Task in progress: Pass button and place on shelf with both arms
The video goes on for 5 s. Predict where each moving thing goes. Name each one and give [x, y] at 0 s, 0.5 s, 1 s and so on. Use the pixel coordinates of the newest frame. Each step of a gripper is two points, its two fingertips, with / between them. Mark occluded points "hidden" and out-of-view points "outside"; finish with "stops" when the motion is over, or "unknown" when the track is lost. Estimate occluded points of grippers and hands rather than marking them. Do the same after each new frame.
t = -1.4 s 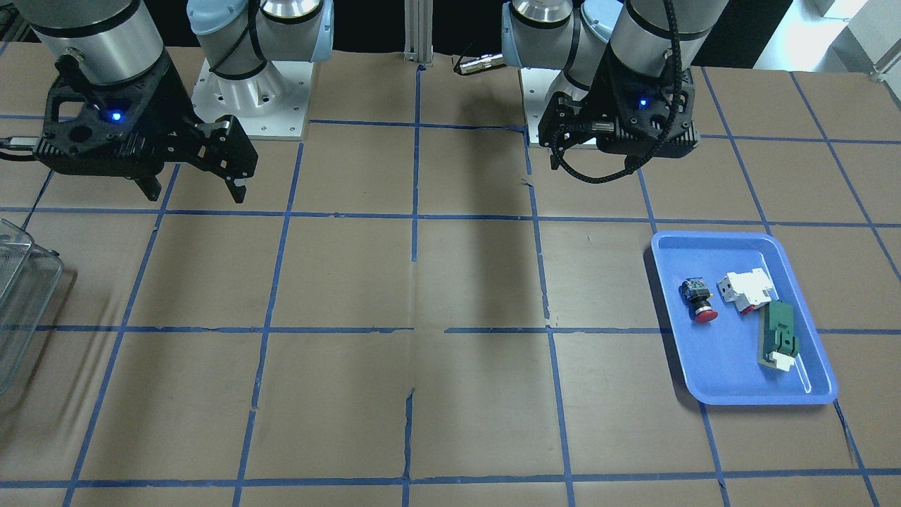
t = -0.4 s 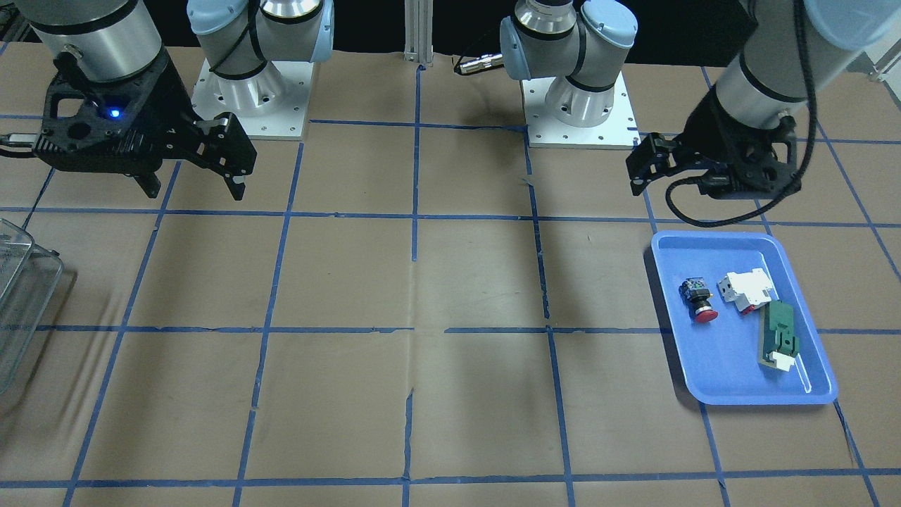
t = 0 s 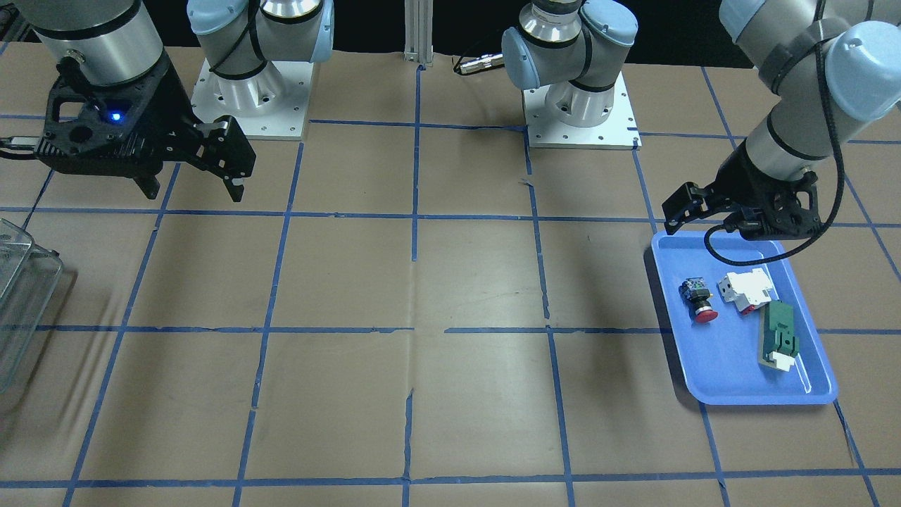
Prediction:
red push button: [698, 299] [698, 299] [698, 299] [698, 299] [698, 299] [698, 299] [704, 302] [714, 309] [725, 319] [668, 316] [580, 300]
robot's left gripper: [723, 228]/[669, 230] [733, 261]/[685, 267] [731, 289]/[684, 295] [724, 287]/[678, 290] [717, 279]/[674, 284] [711, 282]/[672, 286] [704, 286]/[678, 289] [709, 291]/[690, 293] [729, 308]/[707, 306] [689, 307]/[664, 296] [602, 304]/[584, 282]
robot's right gripper: [238, 197]/[161, 194] [239, 198]/[163, 196] [240, 198]/[164, 196] [241, 198]/[164, 196] [241, 198]/[164, 196] [242, 197]/[165, 195] [242, 198]/[166, 196] [242, 199]/[166, 197] [242, 199]/[166, 197] [238, 201]/[161, 200] [219, 202]/[140, 207]

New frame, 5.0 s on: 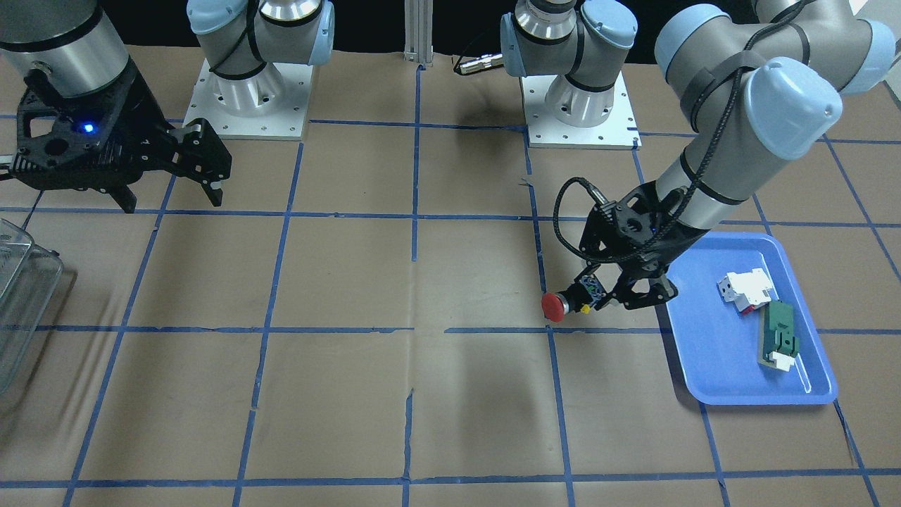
red push button: [573, 299] [508, 272] [442, 245] [416, 229] [413, 219] [415, 213] [416, 206] [406, 210] [390, 218] [363, 227] [202, 249]
robot's left gripper: [596, 304]/[579, 282] [500, 288]/[493, 263] [442, 264]/[440, 239] [427, 252]/[426, 227] [427, 246]/[426, 221] [427, 243]/[426, 218] [428, 241]/[427, 216] [428, 240]/[427, 215] [440, 255]/[437, 198] [470, 254]/[460, 196] [526, 233]/[496, 172]
robot's right gripper: [218, 202]/[140, 208] [243, 198]/[171, 222] [306, 205]/[243, 244] [401, 211]/[356, 264] [417, 199]/[392, 255] [417, 179]/[394, 232] [419, 195]/[407, 224] [421, 199]/[413, 221] [420, 201]/[411, 223] [375, 220]/[363, 242] [230, 255]/[208, 275]

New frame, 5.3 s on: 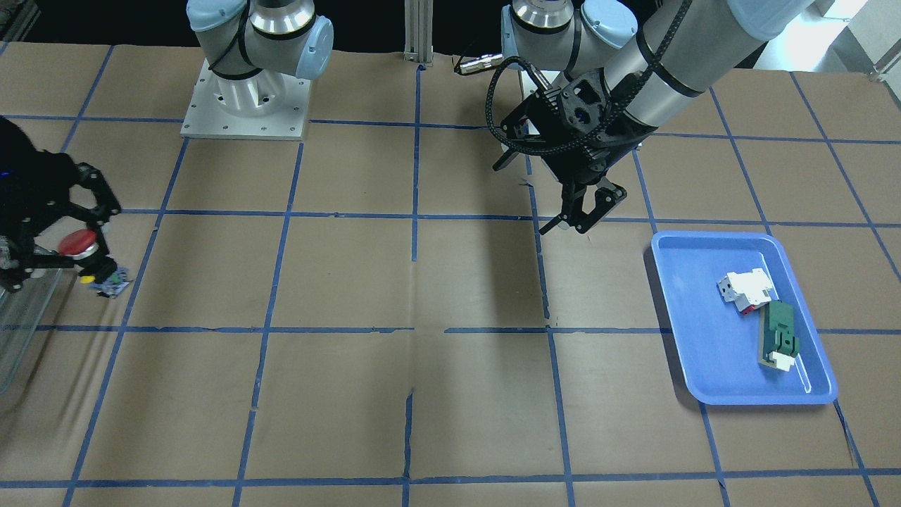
robot's left gripper: [545, 228]/[501, 172] [612, 226]/[548, 193] [648, 209]/[578, 197] [656, 204]/[586, 199] [635, 206]/[567, 198] [634, 204]/[567, 196] [635, 202]/[567, 194] stops
robot's right gripper: [105, 255]/[80, 274] outside outside outside outside outside [117, 222]/[29, 254] [238, 216]/[157, 225] [228, 207]/[145, 209] stops

